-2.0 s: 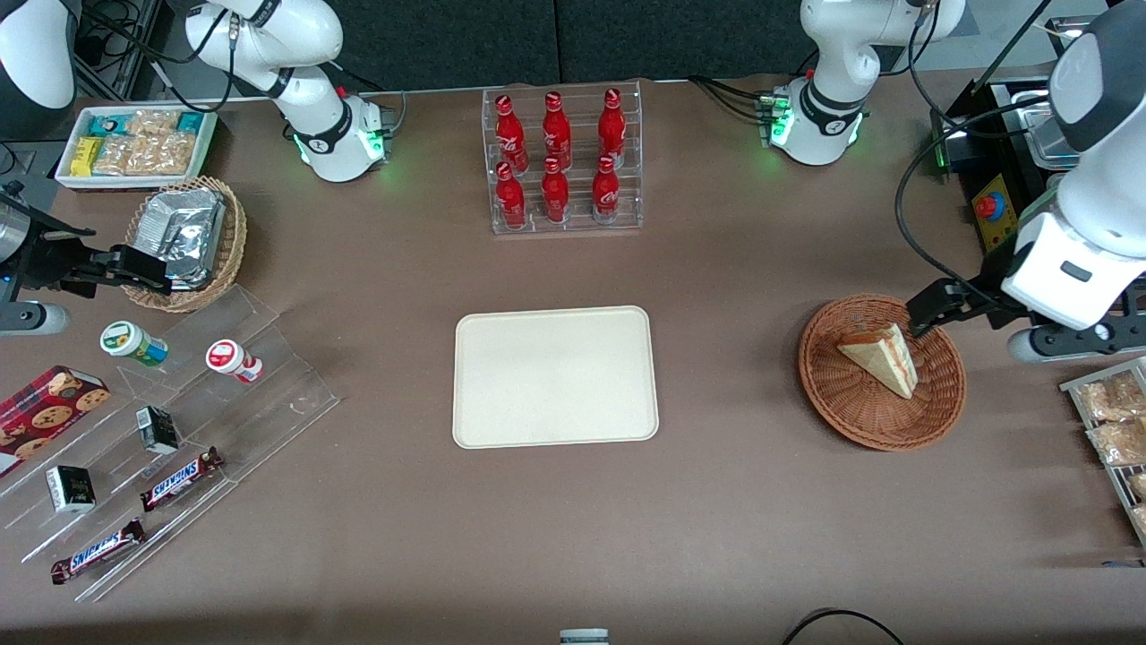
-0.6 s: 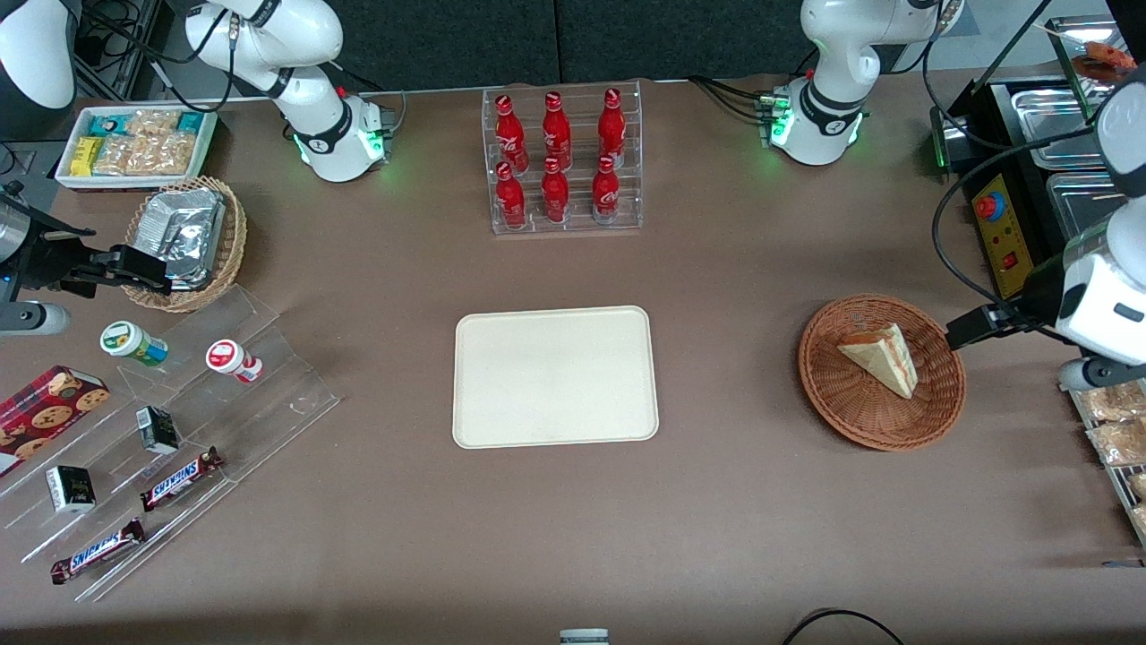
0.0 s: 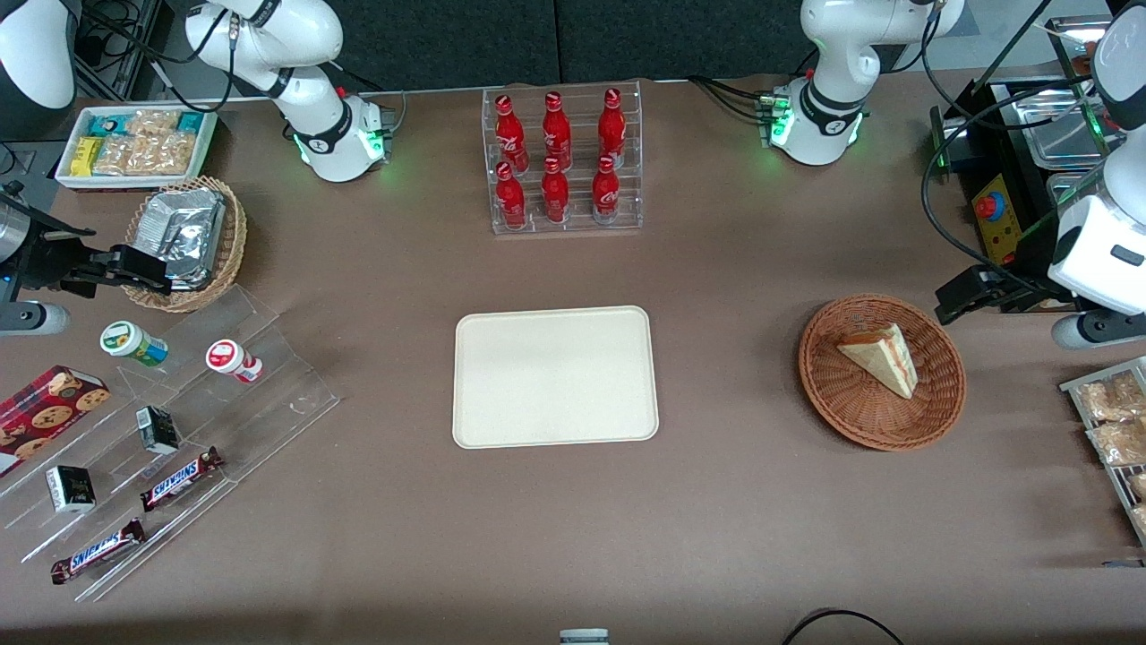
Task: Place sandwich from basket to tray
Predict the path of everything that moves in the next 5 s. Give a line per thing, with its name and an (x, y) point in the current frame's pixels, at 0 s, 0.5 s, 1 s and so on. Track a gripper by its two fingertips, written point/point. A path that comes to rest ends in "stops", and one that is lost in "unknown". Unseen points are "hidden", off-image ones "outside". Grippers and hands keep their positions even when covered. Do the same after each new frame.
gripper: (943, 317)/(1014, 304) (928, 337)/(992, 317) (899, 383)/(944, 349) (892, 389)/(928, 352) (891, 393)/(926, 355) (902, 372)/(931, 334) (890, 361)/(914, 323) (875, 356)/(897, 320) (873, 363)/(894, 328) (879, 357)/(886, 343) (899, 341)/(904, 333)

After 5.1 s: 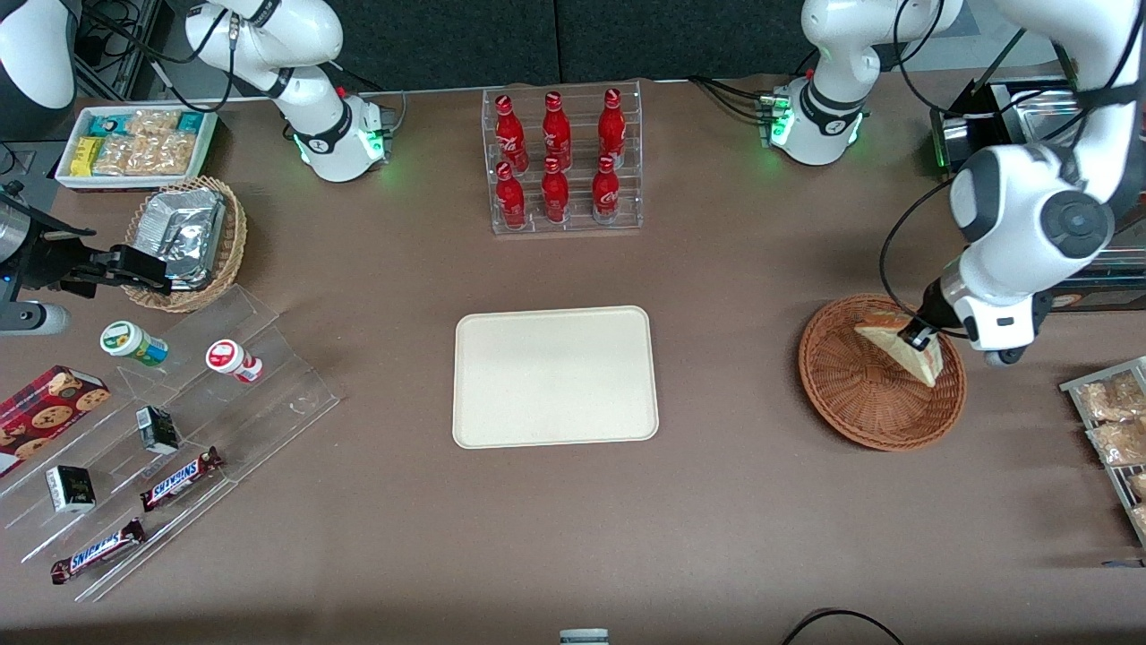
triangular sandwich: (906, 346) (885, 333) (769, 326) (670, 362) (612, 384) (600, 384) stops
gripper: (903, 336)/(909, 328) (878, 320)/(886, 313) (762, 304)/(772, 299) (660, 335)/(671, 332) (610, 365)/(620, 364) (596, 365)/(605, 365) (592, 369)/(615, 367) (583, 363)/(636, 354) (641, 331)/(703, 310) (738, 291)/(808, 270) (848, 242)/(924, 230)

